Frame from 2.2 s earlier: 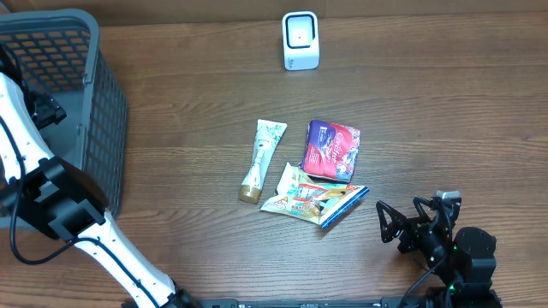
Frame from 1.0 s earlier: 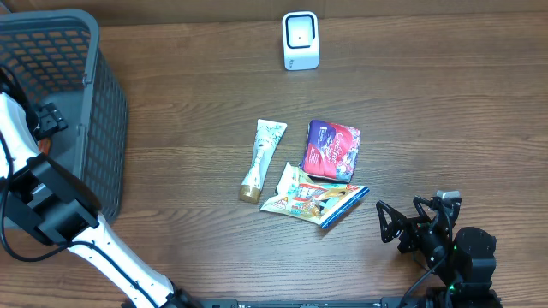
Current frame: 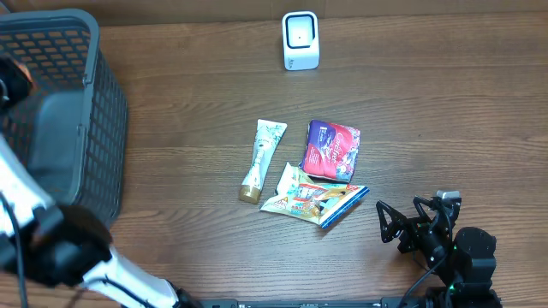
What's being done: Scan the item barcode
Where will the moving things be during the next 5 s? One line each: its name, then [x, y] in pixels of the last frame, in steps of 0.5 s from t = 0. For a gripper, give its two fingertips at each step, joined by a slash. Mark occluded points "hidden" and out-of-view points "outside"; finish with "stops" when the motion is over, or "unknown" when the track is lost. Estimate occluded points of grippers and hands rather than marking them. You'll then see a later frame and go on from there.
small orange and white packet: [23, 77] [259, 56] [285, 146] [281, 156] stops
pink and purple liner pack: [330, 151] [330, 151] [330, 151] [330, 151] [330, 151] [330, 151] [330, 151] [330, 151] [330, 151] [328, 151] [345, 118]
robot's left gripper: [24, 85]/[24, 85] [253, 64]/[254, 63] [283, 145]/[285, 145] [273, 140]/[312, 144] [123, 111]/[180, 94] [115, 111]/[172, 92] stops
robot's right gripper: [378, 204]/[412, 199] [378, 204]/[412, 199] [378, 204]/[412, 199] [378, 204]/[412, 199] [378, 204]/[412, 200] [382, 190]/[402, 172] [372, 148]/[402, 148] [337, 133]/[362, 143] [341, 158]/[364, 166] [346, 163]/[346, 163] [361, 132]/[361, 132]

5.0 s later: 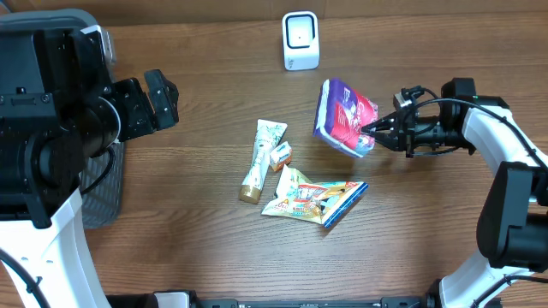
pink and purple liner pack: [345, 118] [355, 129] [372, 156] [374, 157] [376, 157] [367, 150] [340, 132] [325, 137] [313, 141] [308, 140] [324, 95]
robot's right gripper: [361, 132]/[361, 132] [361, 129]/[361, 129] [392, 163]/[416, 180] [392, 137]/[425, 153] [344, 150]/[377, 154] [372, 160]/[375, 161] [352, 124]/[352, 124] [369, 133]/[387, 144] [321, 134]/[346, 145] [321, 146]/[325, 149] [334, 100]/[334, 100]

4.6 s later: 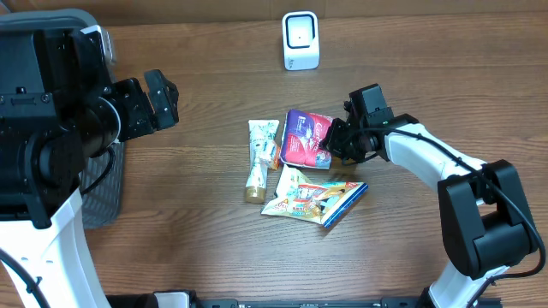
pink and purple liner pack: [307, 139] [328, 84] [332, 91] [322, 96] [307, 24] [318, 25] [413, 52] [537, 99] [545, 132] stops
robot's right gripper: [323, 147]/[323, 147] [342, 97]/[342, 97] [344, 106]/[344, 106] [336, 105]/[336, 105] [320, 39]/[320, 39] [321, 39]/[321, 39] [450, 27]/[450, 27] outside outside [377, 113]/[393, 122] [309, 196]/[309, 196]

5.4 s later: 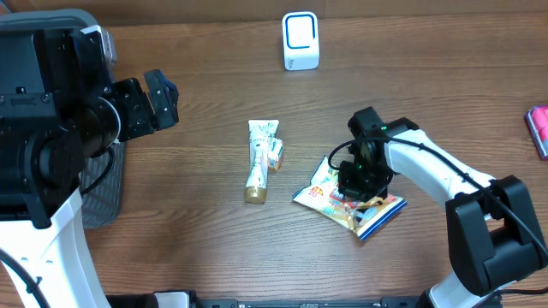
yellow pouch with blue edges: [348, 199] [350, 195] [350, 194] [350, 194] [351, 196] [351, 198] [351, 200] [345, 203] [337, 192] [331, 119] [322, 34]
robot's left gripper: [114, 111]/[171, 92] [114, 106]/[171, 87] [254, 125]/[276, 126] [333, 183]/[333, 183] [308, 183]/[308, 183] [292, 127]/[292, 127] [260, 122]/[301, 119] [259, 121]/[299, 119] [259, 121]/[299, 119] [249, 93]/[288, 84] [190, 80]/[229, 61]
robot's right gripper: [345, 200]/[345, 200] [350, 168]/[350, 168] [393, 175]/[393, 175] [363, 203]/[363, 203] [383, 219]/[383, 219] [373, 172]/[398, 181] [351, 174]/[385, 179] [347, 196]/[369, 198] [342, 202]/[343, 202] [341, 93]/[341, 93] [317, 33]/[317, 33]

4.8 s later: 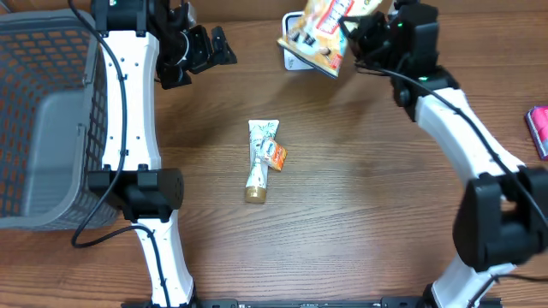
small orange and white packet: [273, 154] [273, 154] [273, 154] [273, 154] [273, 154] [273, 154] [273, 154] [273, 154] hidden [318, 151] [309, 169]
yellow pouch with blue edges: [330, 26] [307, 50] [372, 56] [539, 112] [545, 148] [544, 183] stops
white tube with gold cap: [260, 160] [260, 160] [260, 160] [260, 160] [260, 160] [260, 160] [260, 160] [261, 160] [262, 161] [272, 160] [272, 160]
robot's right gripper: [338, 22]/[339, 23] [312, 57]/[312, 57] [350, 31]/[350, 31] outside outside outside [348, 99]/[372, 110] [266, 146]/[289, 150] [265, 156]/[277, 159] [315, 147]/[317, 148] [308, 164]/[311, 166]

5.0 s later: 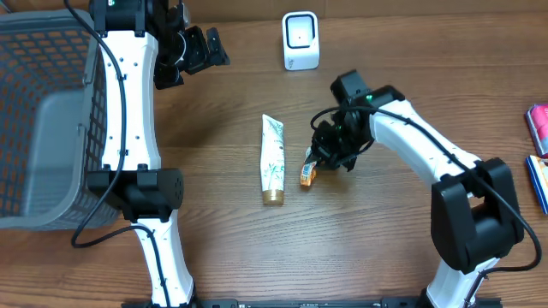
small orange and white packet: [309, 169] [318, 164] [321, 162] [321, 162] [321, 162] hidden hidden hidden hidden hidden [366, 163]
robot's right gripper: [308, 164]/[311, 166] [330, 137]/[357, 164] [347, 121]/[382, 142] [328, 161]/[363, 178] [296, 177]/[323, 181] [305, 161]/[324, 171] [312, 171]/[323, 177] [323, 148]/[326, 148] [361, 155]/[363, 154] [370, 172]/[376, 173] [359, 154]/[393, 161]

